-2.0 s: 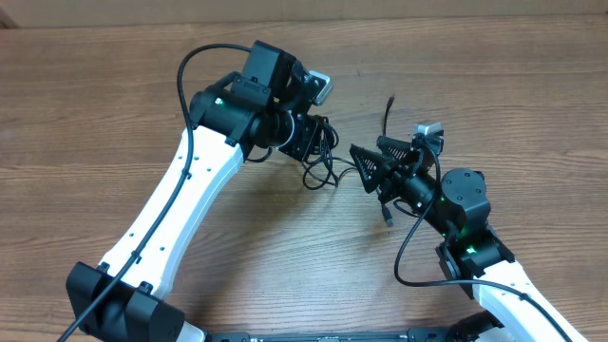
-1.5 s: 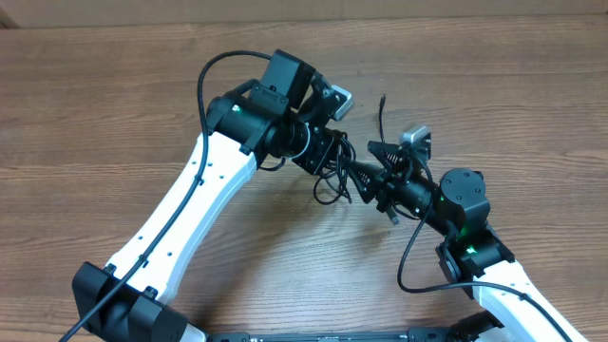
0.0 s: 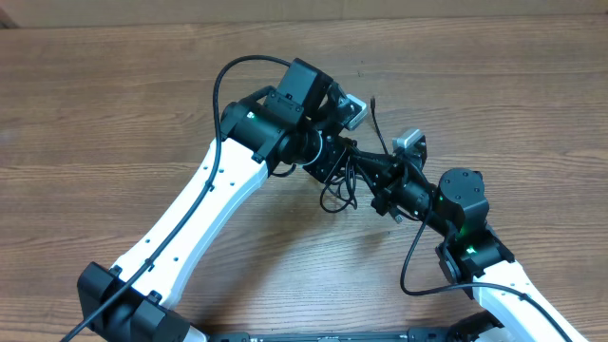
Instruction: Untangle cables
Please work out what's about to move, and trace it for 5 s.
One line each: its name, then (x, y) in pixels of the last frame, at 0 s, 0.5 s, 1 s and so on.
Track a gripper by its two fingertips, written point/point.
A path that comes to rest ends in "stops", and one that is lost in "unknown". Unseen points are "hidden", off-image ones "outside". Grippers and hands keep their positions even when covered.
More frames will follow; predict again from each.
tangled black cables: (350, 172) (350, 171) (341, 158) (339, 159) (342, 169) (345, 172) (347, 170) (347, 168) (336, 160) (337, 161) (343, 169)
robot's left gripper: (343, 160)/(344, 161) (339, 152)/(340, 153) (319, 139)/(320, 139) (306, 133)/(306, 133) (326, 158)/(327, 159) (339, 162)/(340, 162) (331, 152)/(331, 153) (318, 147)/(318, 147) (303, 144)/(303, 144) (303, 143)/(303, 143) (328, 155)/(328, 155)
robot's right gripper: (355, 156)/(356, 155) (356, 156)/(356, 156) (353, 161)/(353, 161) (344, 172)/(358, 159) (341, 172)/(369, 150) (352, 163)/(356, 160) (354, 163)/(354, 163) (353, 165)/(354, 165) (351, 170)/(358, 165) (338, 180)/(371, 154) (338, 180)/(371, 154)

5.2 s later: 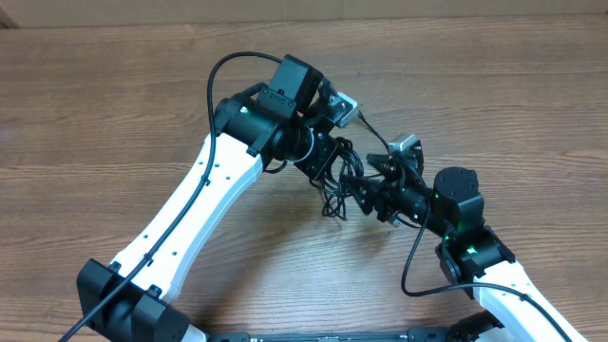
tangled black cables: (345, 172) (347, 171) (350, 169) (350, 169) (347, 168) (335, 163) (336, 168) (342, 175) (347, 177) (348, 173) (348, 169)
robot's left gripper: (333, 157)/(333, 158) (339, 155)/(340, 155) (319, 142)/(319, 142) (314, 142)/(315, 142) (314, 143)/(314, 143) (297, 135)/(297, 135) (308, 142)/(308, 142) (323, 157)/(323, 157) (336, 163)/(336, 164) (340, 156)/(340, 156) (331, 136)/(331, 136)
robot's right gripper: (344, 176)/(366, 158) (354, 167)/(354, 167) (354, 165)/(354, 165) (354, 165)/(354, 165) (352, 168)/(352, 167) (349, 172)/(360, 163) (342, 177)/(366, 158) (341, 178)/(367, 157) (352, 169)/(354, 168) stops

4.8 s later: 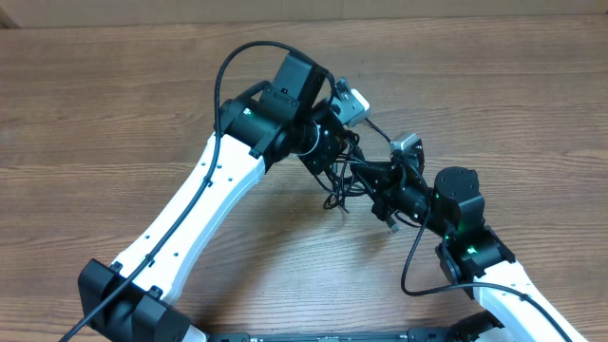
tangled black cables: (349, 171) (348, 165) (347, 163) (348, 159) (339, 159) (333, 167) (341, 174) stops
robot's left gripper: (336, 142)/(336, 143) (325, 131)/(325, 131) (316, 126)/(317, 126) (310, 127)/(311, 127) (307, 130)/(307, 130) (309, 137)/(310, 138) (333, 150)/(333, 150) (337, 149)/(337, 150) (339, 150)/(339, 150) (348, 150)/(349, 150) (337, 138)/(338, 138)
robot's right gripper: (355, 166)/(355, 166) (355, 165)/(355, 165) (355, 165)/(355, 165) (339, 180)/(371, 156) (339, 181)/(371, 157) (338, 184)/(370, 158) (338, 188)/(364, 162) (351, 180)/(352, 179) (344, 188)/(359, 173) (352, 180)/(352, 180) (352, 180)/(352, 180)

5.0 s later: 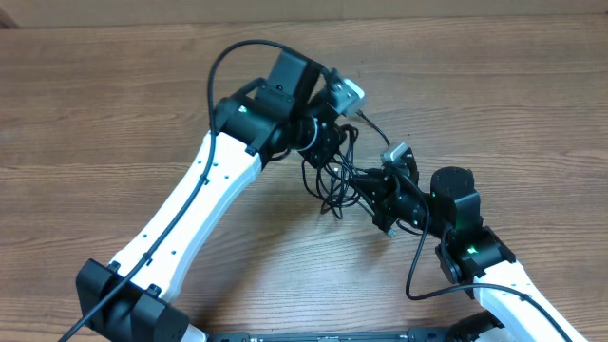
tangled black cables: (341, 172) (340, 168) (338, 166) (335, 164) (332, 162) (321, 162) (320, 167) (342, 179) (349, 177) (352, 176) (354, 176)
robot's left gripper: (337, 138)/(338, 138) (316, 124)/(316, 124) (313, 125)/(313, 125) (288, 121)/(289, 121) (285, 122)/(285, 122) (277, 124)/(277, 124) (302, 136)/(303, 136) (339, 153)/(340, 153) (355, 153)/(356, 153) (361, 155)/(362, 155) (367, 155)/(367, 156)
robot's right gripper: (352, 180)/(352, 180) (350, 153)/(350, 153) (355, 141)/(355, 141) (382, 137)/(382, 137) (381, 170)/(382, 170) (369, 166)/(396, 169) (354, 191)/(378, 162) (356, 194)/(374, 164) (359, 190)/(371, 171) (362, 185)/(368, 176) (364, 182)/(366, 180)

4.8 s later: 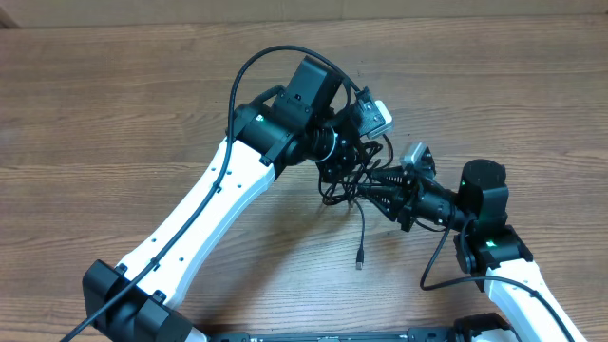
tangled black cables: (353, 176) (355, 176) (356, 176) (352, 175) (345, 173) (341, 171) (344, 172) (348, 174) stops
robot's left gripper: (365, 155)/(365, 155) (368, 156)/(368, 156) (368, 156)/(368, 156) (370, 157)/(370, 158) (349, 144)/(349, 145) (321, 133)/(322, 133) (340, 143)/(341, 143) (351, 145)/(352, 145) (352, 145)/(352, 145) (354, 146)/(354, 146) (360, 150)/(361, 151)
robot's right gripper: (361, 187)/(369, 175) (365, 181)/(365, 181) (362, 185)/(367, 177) (365, 181)/(365, 181) (361, 169)/(361, 169) (355, 188)/(366, 159) (357, 177)/(379, 144) (356, 176)/(367, 160) (360, 168)/(362, 166) stops

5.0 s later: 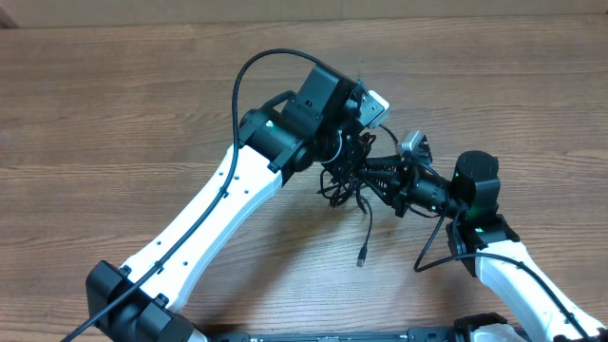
tangled black cables: (352, 174) (352, 174) (342, 170) (336, 167) (342, 171) (346, 173) (347, 173) stops
robot's left gripper: (360, 150)/(361, 151) (364, 151)/(364, 152) (354, 147)/(355, 147) (305, 127)/(305, 127) (333, 144)/(333, 145) (346, 145)/(346, 145) (352, 147)/(353, 147) (360, 153)/(360, 153) (362, 153)/(363, 153) (362, 153)/(363, 153) (369, 153)/(369, 154)
robot's right gripper: (359, 171)/(364, 162) (362, 166)/(362, 166) (359, 161)/(359, 161) (357, 164)/(357, 164) (352, 174)/(365, 146) (354, 171)/(367, 150) (356, 171)/(366, 155) (358, 167)/(365, 156) (362, 165)/(362, 165) (358, 171)/(369, 157) (362, 167)/(365, 161)

